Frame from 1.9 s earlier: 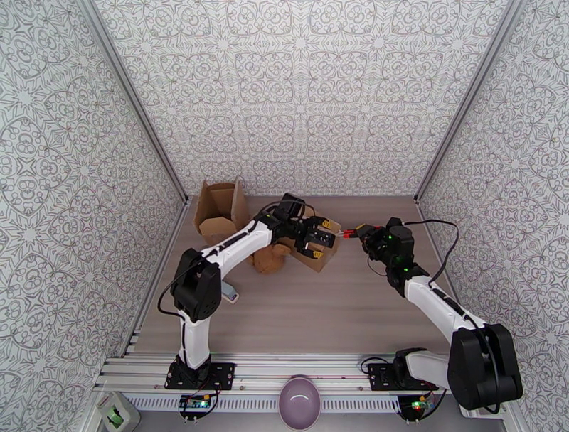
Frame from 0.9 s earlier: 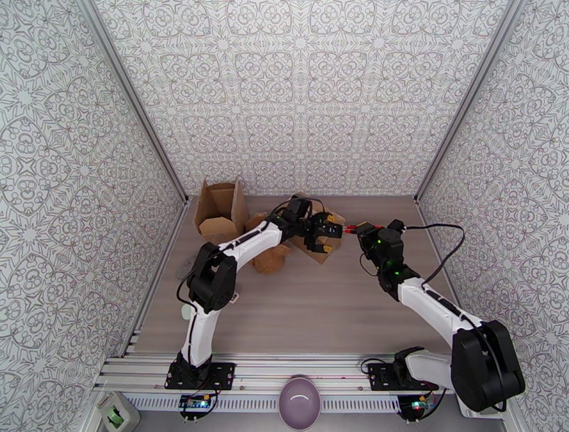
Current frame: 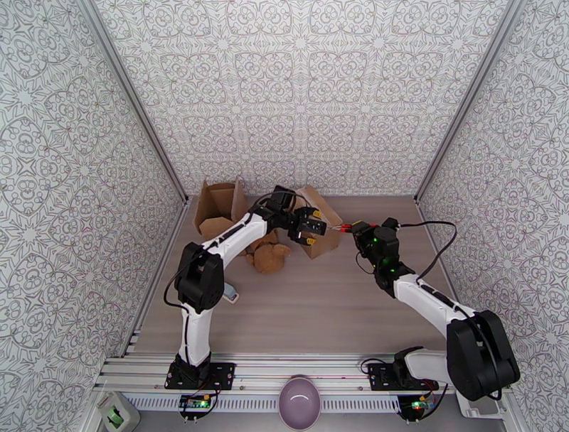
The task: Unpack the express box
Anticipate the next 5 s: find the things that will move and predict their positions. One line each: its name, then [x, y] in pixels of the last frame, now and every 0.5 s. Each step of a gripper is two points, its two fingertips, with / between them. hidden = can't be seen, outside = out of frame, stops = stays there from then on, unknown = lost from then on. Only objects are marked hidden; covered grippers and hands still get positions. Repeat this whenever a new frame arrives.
brown teddy bear: [266, 244] [266, 244] [266, 244] [266, 244] [266, 244] [265, 246] [265, 247] [260, 257] stops
red and black utility knife: [356, 228] [354, 227] [353, 226] [358, 225] [369, 224] [358, 218] [347, 212] [348, 211] [366, 219] [365, 214] [359, 214]
left gripper: [321, 214]/[315, 243] [312, 216]/[308, 245] [317, 213]/[312, 237] [334, 211]/[333, 236] [296, 169]/[308, 176] [289, 185]/[298, 192] [282, 202]/[287, 208] [284, 216]/[291, 223] [297, 212]/[303, 230] [324, 208]/[326, 241] [327, 207]/[329, 238]
right gripper: [353, 224]/[353, 231] [352, 222]/[352, 230] [350, 222]/[350, 229] [356, 221]/[356, 228] [363, 222]/[365, 229] [353, 215]/[355, 222] [343, 208]/[346, 216] [344, 208]/[347, 215] [360, 217]/[362, 224] [362, 210]/[361, 217] [355, 211]/[355, 218]

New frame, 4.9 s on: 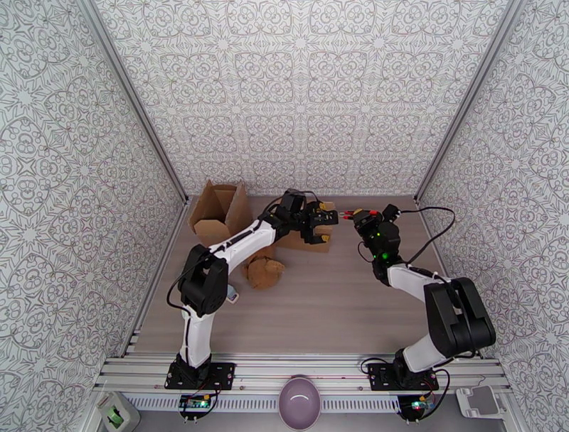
red and black utility knife: [359, 214] [358, 214] [357, 214] [356, 214] [356, 216] [357, 219] [357, 222] [358, 226] [358, 227] [356, 220] [355, 217]
left gripper: [327, 207]/[329, 238] [326, 208]/[328, 237] [326, 210]/[327, 237] [325, 211]/[327, 236] [325, 211]/[326, 235] [325, 211]/[326, 235] [325, 211]/[327, 235] [323, 212]/[325, 238] [317, 212]/[319, 238] stops
right gripper: [356, 211]/[355, 218] [355, 210]/[354, 218] [354, 210]/[353, 218] [354, 211]/[352, 218] [355, 212]/[353, 219] [355, 215]/[353, 222] [355, 218]/[354, 226] [356, 222]/[355, 230] [357, 223]/[356, 231] [355, 216]/[354, 224] [354, 213]/[352, 221]

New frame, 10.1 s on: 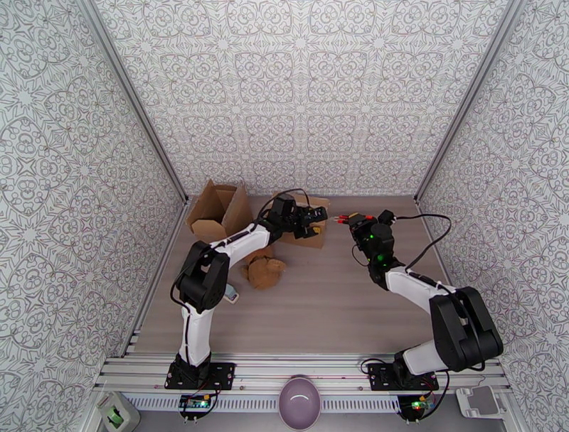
taped cardboard box: [299, 220] [299, 220] [299, 220] [299, 220] [299, 220] [299, 220] [301, 219] [302, 217] [306, 217] [317, 221] [318, 221]
red and black utility knife: [353, 219] [351, 215] [350, 213] [350, 212] [350, 212] [352, 213] [355, 215] [354, 218] [356, 222] [369, 224] [384, 232]
right gripper: [351, 215]/[350, 222] [349, 211]/[348, 219] [347, 209]/[346, 216] [347, 208]/[346, 215] [348, 208]/[348, 215] [350, 209]/[349, 217] [353, 211]/[351, 219] [352, 214]/[351, 222] [354, 218]/[353, 226] [366, 220]/[365, 228] [379, 229]/[379, 236]

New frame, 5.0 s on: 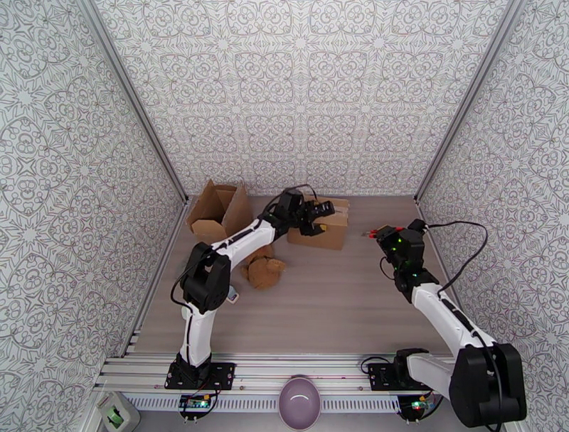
red and black utility knife: [384, 232] [338, 235] [342, 223] [362, 219] [356, 208] [334, 196] [362, 203] [379, 215] [370, 220] stops
left gripper: [322, 204]/[326, 228] [293, 166]/[305, 173] [292, 189]/[304, 201] [297, 203]/[310, 217] [303, 205]/[315, 217] [325, 232]/[336, 250] [330, 218]/[336, 247] [332, 212]/[332, 245] stops
right gripper: [379, 229]/[379, 236] [333, 234]/[337, 238] [336, 222]/[342, 225] [357, 218]/[363, 220] [352, 207]/[358, 209] [329, 197]/[336, 198] [356, 204]/[360, 208] [374, 213]/[375, 220] [366, 217]/[365, 224] stops

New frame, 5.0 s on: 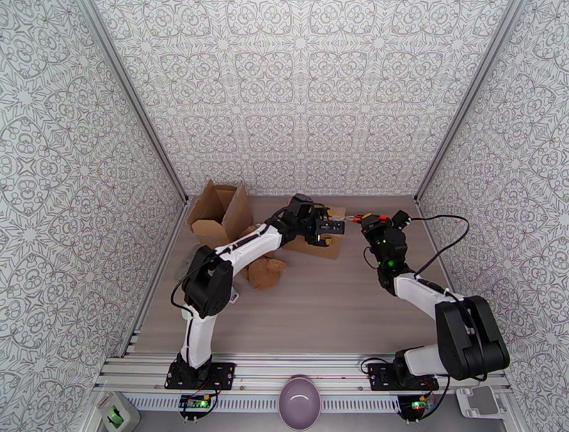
taped cardboard box: [314, 229] [312, 228] [311, 226] [314, 224] [314, 222] [318, 221] [326, 227] [333, 229] stops
red and black utility knife: [367, 219] [365, 217] [365, 220] [366, 224] [366, 225] [365, 230] [380, 232] [394, 238] [387, 255] [385, 262] [387, 264]
left gripper: [333, 212]/[332, 242] [333, 215]/[333, 241] [334, 218]/[334, 238] [334, 216]/[334, 236] [334, 215]/[335, 235] [331, 214]/[333, 234] [320, 214]/[323, 236] [320, 214]/[322, 236] [318, 212]/[321, 235] [313, 218]/[317, 240] [305, 230]/[312, 248]
right gripper: [365, 215]/[364, 222] [363, 213]/[362, 220] [363, 215]/[362, 223] [365, 220]/[363, 228] [364, 221]/[362, 229] [363, 226]/[363, 234] [377, 228]/[376, 235] [392, 234]/[390, 242] [384, 250]/[385, 258] [372, 235]/[373, 242] [357, 197]/[357, 205]

